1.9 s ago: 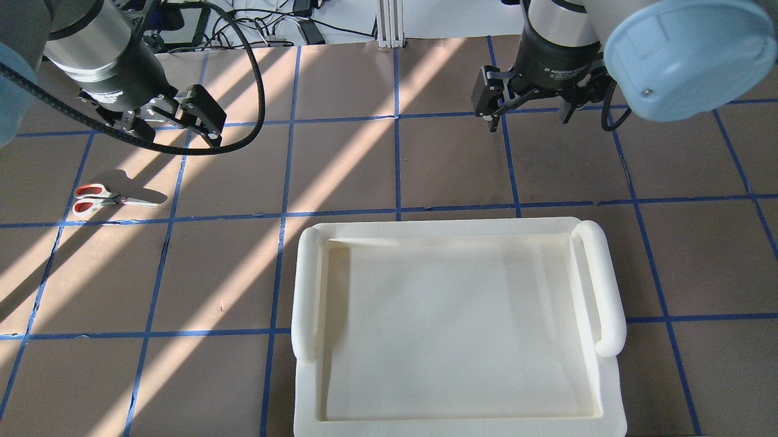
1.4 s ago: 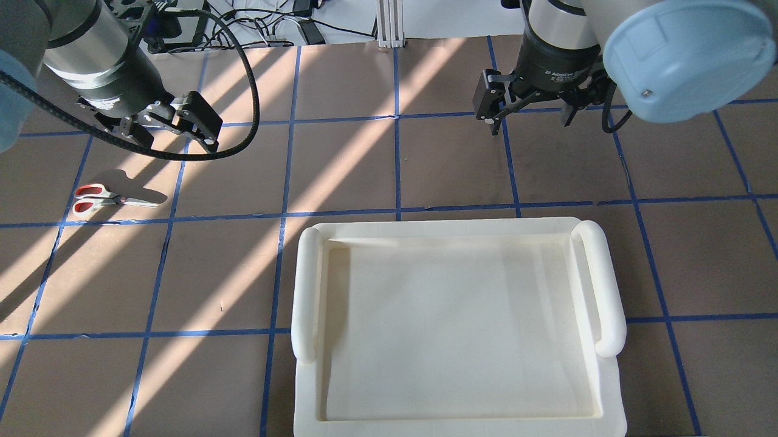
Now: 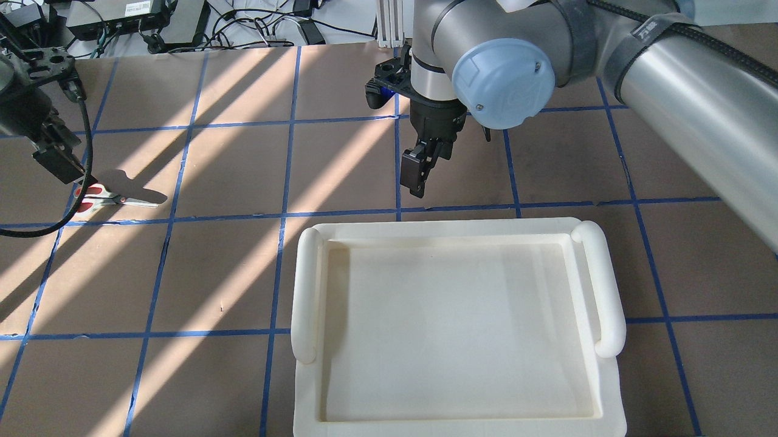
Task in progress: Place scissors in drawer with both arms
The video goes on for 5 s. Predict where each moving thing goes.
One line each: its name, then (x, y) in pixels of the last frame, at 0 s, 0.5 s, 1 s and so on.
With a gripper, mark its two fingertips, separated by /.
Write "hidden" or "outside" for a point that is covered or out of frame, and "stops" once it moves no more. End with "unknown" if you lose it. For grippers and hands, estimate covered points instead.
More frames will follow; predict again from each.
orange-handled scissors: (112, 199) (112, 199) (112, 199) (112, 199) (112, 199) (112, 199) (111, 199) (108, 197) (106, 189) (113, 174) (130, 166)
wooden drawer with white handle: hidden hidden hidden hidden hidden hidden hidden hidden (433, 265) (429, 254) (427, 239)
robot's left gripper: (81, 147)/(97, 183) (88, 142)/(88, 181) (90, 155)/(82, 193) (104, 165)/(93, 201) (118, 175)/(106, 210) (124, 180)/(112, 214) (125, 183)/(114, 214) (124, 192)/(118, 205) (124, 186)/(119, 199) (131, 169)/(125, 183) (146, 161)/(140, 175)
robot's right gripper: (419, 193)/(445, 159) (435, 191)/(449, 158) (440, 223)/(449, 195) (434, 227)/(432, 197) (428, 233)/(424, 202) (430, 236)/(426, 205) (430, 240)/(427, 209) (428, 238)/(425, 210) (425, 228)/(423, 210) (420, 211)/(418, 193) (417, 192)/(415, 174)

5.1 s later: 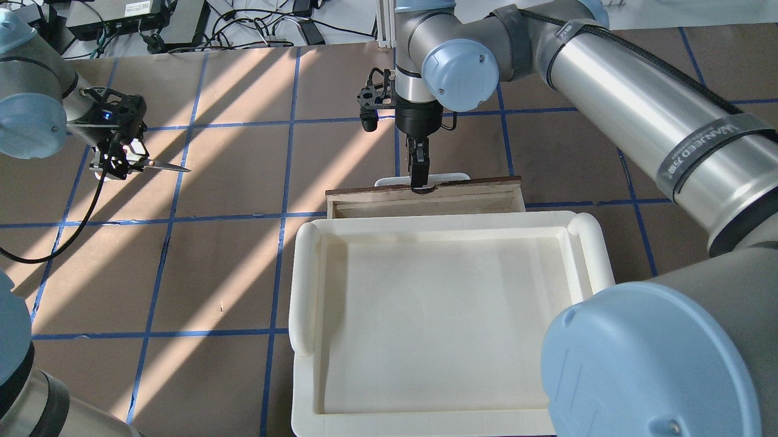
orange-handled scissors: (135, 164) (150, 158) (163, 155) (174, 154) (182, 154) (202, 155) (277, 165) (330, 182) (370, 202) (385, 206) (393, 211)
wooden drawer with white handle: (427, 235) (428, 224) (427, 215) stops
robot's left gripper: (151, 158)/(145, 173) (164, 153)/(159, 168) (180, 150)/(174, 165) (186, 150)/(181, 165) (194, 150)/(189, 166) (215, 151)/(212, 167) (288, 158)/(287, 174) (345, 178)/(346, 195) (377, 198)/(379, 216) (394, 206)/(396, 224) (403, 201)/(404, 219)
robot's right gripper: (416, 190)/(414, 171) (418, 177)/(416, 158) (418, 165)/(417, 145) (416, 157)/(415, 137) (425, 144)/(425, 115) (460, 109)/(472, 72) (482, 121)/(521, 90) (500, 150)/(560, 136) (507, 162)/(575, 160) (509, 147)/(576, 144) (520, 133)/(588, 128)

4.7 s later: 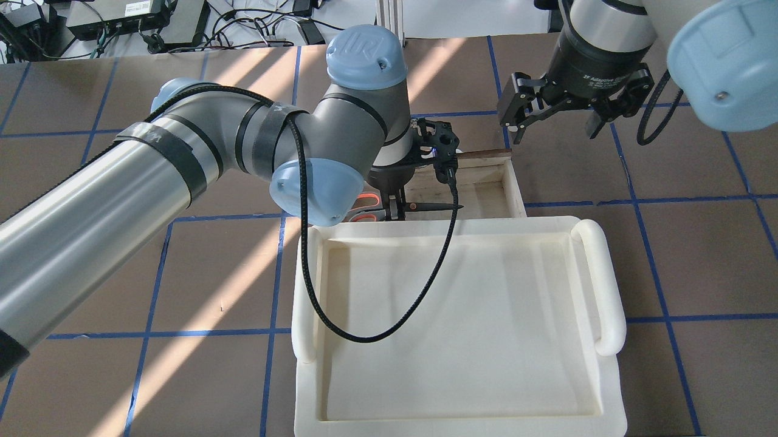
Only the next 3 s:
robot's left gripper: (399, 203)/(401, 221) (402, 201)/(404, 220) (395, 176)/(404, 217) (356, 142)/(385, 177) (268, 122)/(316, 143) (185, 131)/(242, 138) (160, 139)/(219, 145)
robot's right gripper: (517, 138)/(585, 134) (520, 131)/(588, 126) (535, 111)/(603, 108) (540, 106)/(608, 107) (527, 112)/(594, 111) stops

